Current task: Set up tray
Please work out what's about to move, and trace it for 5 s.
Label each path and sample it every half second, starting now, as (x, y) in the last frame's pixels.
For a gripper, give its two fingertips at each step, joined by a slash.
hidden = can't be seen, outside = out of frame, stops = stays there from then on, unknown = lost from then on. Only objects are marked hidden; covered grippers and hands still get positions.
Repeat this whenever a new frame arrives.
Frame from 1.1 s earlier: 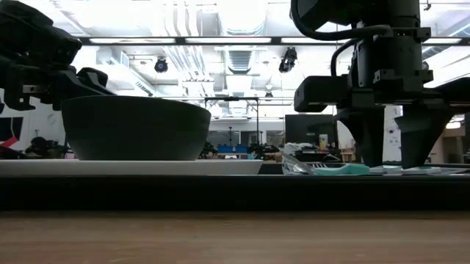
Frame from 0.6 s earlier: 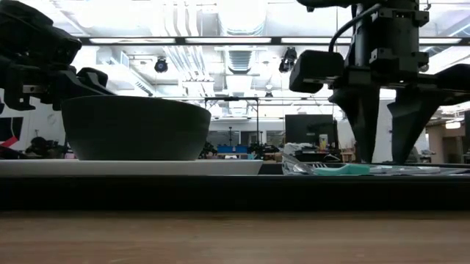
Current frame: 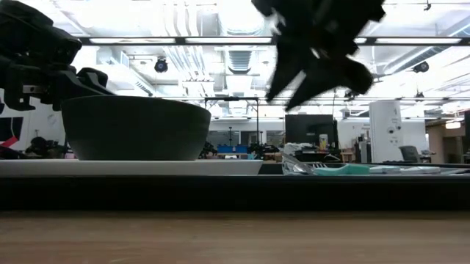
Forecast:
robot's right gripper: (272, 106)/(286, 113) (234, 55)/(240, 65) (270, 62)/(271, 69) (318, 61)/(316, 66) (344, 65)/(340, 69) (350, 85)/(347, 85) (396, 75)/(382, 75) (378, 81)/(369, 81) stops

